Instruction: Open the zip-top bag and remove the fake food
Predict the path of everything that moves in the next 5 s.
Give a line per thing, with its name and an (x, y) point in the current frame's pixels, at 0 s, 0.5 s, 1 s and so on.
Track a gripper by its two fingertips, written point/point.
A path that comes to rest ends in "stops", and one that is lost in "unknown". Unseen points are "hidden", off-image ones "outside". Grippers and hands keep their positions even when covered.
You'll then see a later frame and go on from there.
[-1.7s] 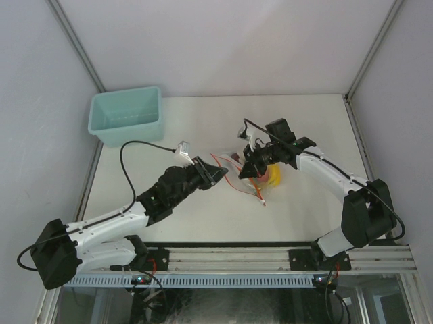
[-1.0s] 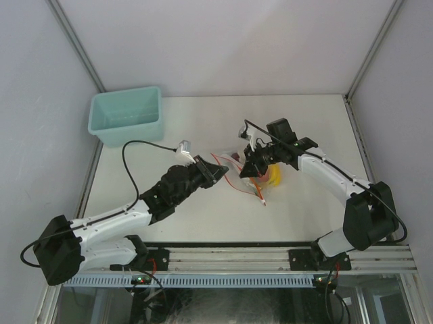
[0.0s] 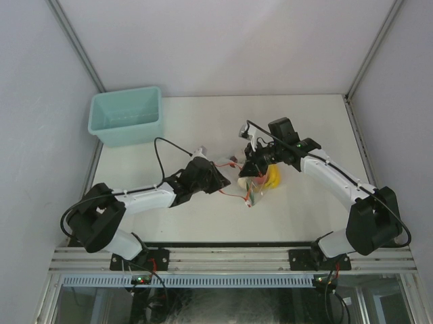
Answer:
clear zip-top bag with orange seal: (248, 178) (249, 179) (249, 179) (249, 180) (249, 180) (249, 181) (247, 185) (245, 188) (247, 187) (249, 182) (250, 180)
green chili pepper: (250, 186) (249, 186) (248, 186) (247, 186) (247, 186) (246, 186) (243, 187) (239, 188) (238, 188) (234, 189) (227, 193)
cream toy mushroom: (244, 182) hidden hidden hidden hidden hidden hidden (249, 189) (249, 188) (249, 186) (250, 185)
dark red toy fruit: (233, 161) (232, 163) (231, 165) (231, 167) hidden hidden hidden hidden hidden (235, 176) (238, 176)
yellow toy banana: (272, 177) (272, 177) (271, 178) (271, 178) (271, 178) (272, 179) (269, 182) (267, 184) (269, 182) (272, 178) (273, 175)
toy watermelon slice: (260, 175) (260, 175) (259, 176) (259, 176) (259, 177) (259, 178) (257, 179) (255, 180) (256, 177) (256, 171) (255, 168)
small pink-red toy food: hidden hidden hidden hidden hidden hidden hidden hidden (242, 164) (246, 157) (246, 156)
robot's left gripper: (227, 183)/(229, 182) (234, 173)/(239, 171) (246, 180)/(250, 177) (240, 191)/(245, 187) (245, 191)/(250, 188) (248, 190)/(248, 190) (239, 184)/(239, 184) (240, 185)/(240, 185) (238, 184)/(238, 184) (235, 189)/(235, 189) (225, 196)/(225, 196)
robot's right gripper: (239, 175)/(239, 175) (237, 177)/(237, 177) (236, 175)/(237, 175) (233, 178)/(233, 177) (233, 178)/(233, 178) (233, 178)/(234, 177) (242, 176)/(243, 176) (235, 188)/(235, 188) (240, 185)/(240, 185) (245, 180)/(245, 180) (248, 178)/(248, 178)

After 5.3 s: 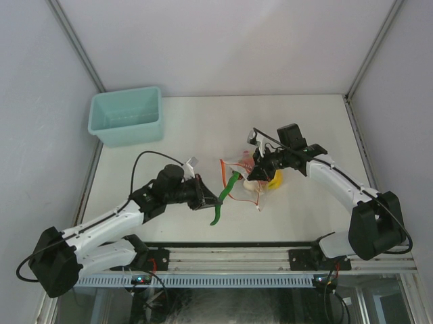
clear zip-top bag with orange seal: (250, 180) (251, 178) (252, 178) (254, 176) (254, 177) (254, 177) (254, 177) (254, 177) (256, 177) (256, 172) (251, 169)
green chili pepper: (223, 197) (214, 203) (210, 202) (208, 174) (195, 155) (143, 130) (123, 99) (134, 114) (119, 122) stops
cream toy mushroom: (250, 185) (252, 184) (252, 184) (253, 181) (254, 182) (254, 182) (254, 182) (254, 182) (255, 182) (256, 181) (234, 178)
yellow toy banana: (273, 175) (274, 173) (275, 173) (275, 170) (275, 169) (275, 169) (275, 169) (275, 169) (276, 169) (276, 166) (248, 160)
small pink-red toy food: (246, 155) (246, 155) (246, 155) (251, 152) (251, 153) (251, 153) (251, 153) (251, 153) (252, 153) hidden (223, 176)
robot's left gripper: (221, 202)/(221, 202) (211, 211)/(211, 211) (206, 211)/(206, 211) (206, 191)/(206, 191) (195, 167)/(195, 167) (154, 136)/(154, 136) (133, 104)/(133, 104) (132, 100)/(131, 97) (126, 114)/(127, 94) (139, 118)/(151, 105) (172, 128)/(188, 130)
robot's right gripper: (248, 178)/(248, 178) (250, 177)/(250, 176) (250, 177)/(250, 176) (250, 176)/(250, 176) (251, 177)/(251, 176) (251, 177)/(251, 176) (251, 176)/(251, 176) (251, 176)/(251, 176) (252, 175)/(253, 175) (256, 163)/(256, 162) (256, 143)/(256, 142)

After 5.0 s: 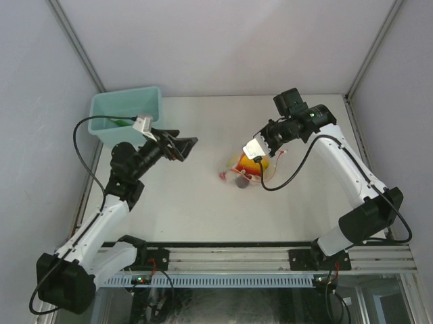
clear zip-top bag with orange seal: (251, 169) (250, 173) (249, 176) (249, 176) (248, 176) (249, 178) (249, 180) (249, 181) stops
cream toy mushroom: (233, 178) (236, 185) (238, 191) (236, 190) (235, 190) (236, 192) (238, 195) stops
dark red toy fruit: (242, 182) (247, 187) (251, 191) (249, 191) (247, 192) (250, 192) (252, 193) stops
yellow toy banana: (248, 160) (246, 166) (245, 170) (245, 170) (244, 170) (244, 169) (244, 168) (245, 167) (248, 167) (250, 168) (251, 166)
toy watermelon slice: (248, 167) (250, 171) (252, 174) (250, 175) (249, 176) (247, 177) (244, 178) (243, 179) (244, 180) (248, 181) (249, 179)
small pink-red toy food: (223, 176) (225, 184) (226, 189) (224, 188) (223, 186) (224, 187) (225, 187) (225, 188) (226, 188) stops
robot's left gripper: (179, 131)/(195, 137) (218, 149)/(233, 163) (240, 150)/(255, 158) (245, 160)/(245, 160) (251, 160)/(251, 160) (255, 165)/(256, 166) (226, 159)/(235, 161) (222, 174)/(233, 175) (228, 177)/(236, 178) stops
robot's right gripper: (255, 142)/(255, 142) (251, 153)/(251, 153) (250, 154)/(250, 154) (254, 156)/(254, 152) (268, 185)/(267, 183) (258, 183)/(257, 182) (257, 189)/(256, 186) (256, 194)/(252, 187) (250, 201)/(245, 193) (247, 205)/(243, 201) (248, 197)/(248, 197)

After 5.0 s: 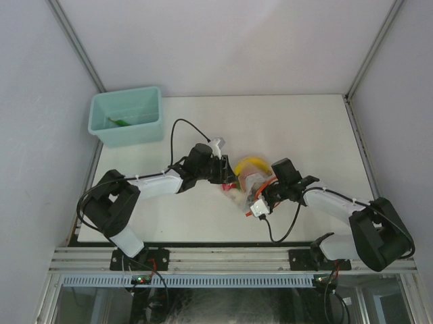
clear zip-top bag with orange seal: (250, 184) (254, 183) (258, 184) (259, 186) stops
cream toy mushroom: (239, 197) (253, 196) (266, 195) (275, 194) (280, 195) (290, 194) (306, 187) (304, 173) (283, 169) (276, 171) (274, 171)
dark red toy fruit: (254, 194) (259, 194) (262, 196) stops
robot's left gripper: (230, 178)/(237, 179) (225, 176)/(232, 176) (224, 172)/(232, 172) (222, 169)/(229, 169) (216, 160)/(224, 160) (200, 151)/(209, 152) (212, 147)/(220, 152) (236, 158)/(242, 172) (262, 154)/(267, 173) (273, 163)/(277, 178) (275, 169)/(277, 175)
robot's right gripper: (248, 199)/(247, 198) (256, 194)/(256, 193) (262, 194)/(262, 194) (272, 190)/(272, 190) (280, 194)/(280, 193) (293, 195)/(293, 195) (306, 189)/(307, 188) (307, 169)/(307, 168) (291, 167)/(291, 166) (284, 171)/(284, 170) (282, 173)/(282, 172)

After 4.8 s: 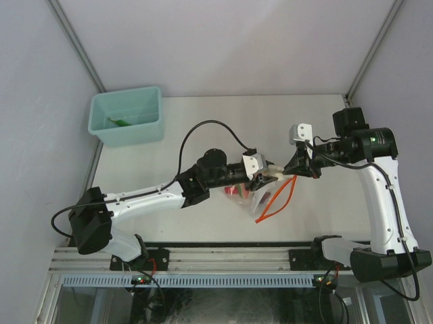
cream toy mushroom: (275, 172) (273, 170) (263, 163) (231, 142) (198, 128) (175, 113) (156, 103) (142, 100) (145, 112) (148, 119) (148, 119)
robot's left gripper: (275, 165)/(278, 177) (276, 171)/(276, 171) (265, 163)/(265, 163) (234, 142)/(234, 142) (198, 135)/(198, 135) (177, 116)/(177, 116) (157, 104)/(157, 104) (142, 102)/(142, 102) (131, 109)/(144, 94) (123, 103)/(139, 90) (123, 96)/(145, 90)
robot's right gripper: (283, 172)/(283, 171) (281, 173)/(281, 172) (281, 172)/(281, 165) (280, 168)/(281, 160) (279, 166)/(280, 159) (279, 166)/(280, 159) (279, 164)/(280, 158) (280, 164)/(281, 158) (281, 164)/(283, 158) (282, 165)/(283, 158) (282, 171)/(283, 164)

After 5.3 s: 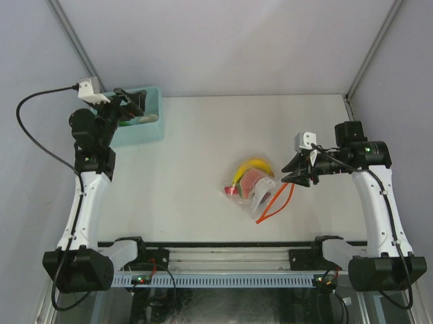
dark red toy fruit: (264, 196) (264, 196) (264, 196) (264, 197) (262, 197) (259, 198) (258, 197) hidden hidden (270, 199) (276, 202)
robot's left gripper: (123, 94)/(144, 90) (138, 105)/(156, 103) (182, 129)/(199, 132) (205, 150)/(221, 154) (218, 172)/(234, 175) (223, 180)/(236, 183) (228, 182)/(237, 185) (230, 184)/(239, 187) (231, 186)/(240, 188) (229, 185)/(238, 187) (227, 180)/(238, 183)
robot's right gripper: (281, 179)/(281, 171) (283, 194)/(282, 185) (285, 207)/(284, 204) (279, 202)/(279, 199) (272, 201)/(271, 197) (267, 199)/(266, 194) (264, 202)/(262, 192) (263, 205)/(259, 191) (262, 202)/(259, 191) (267, 203)/(265, 192) (276, 209)/(274, 197)

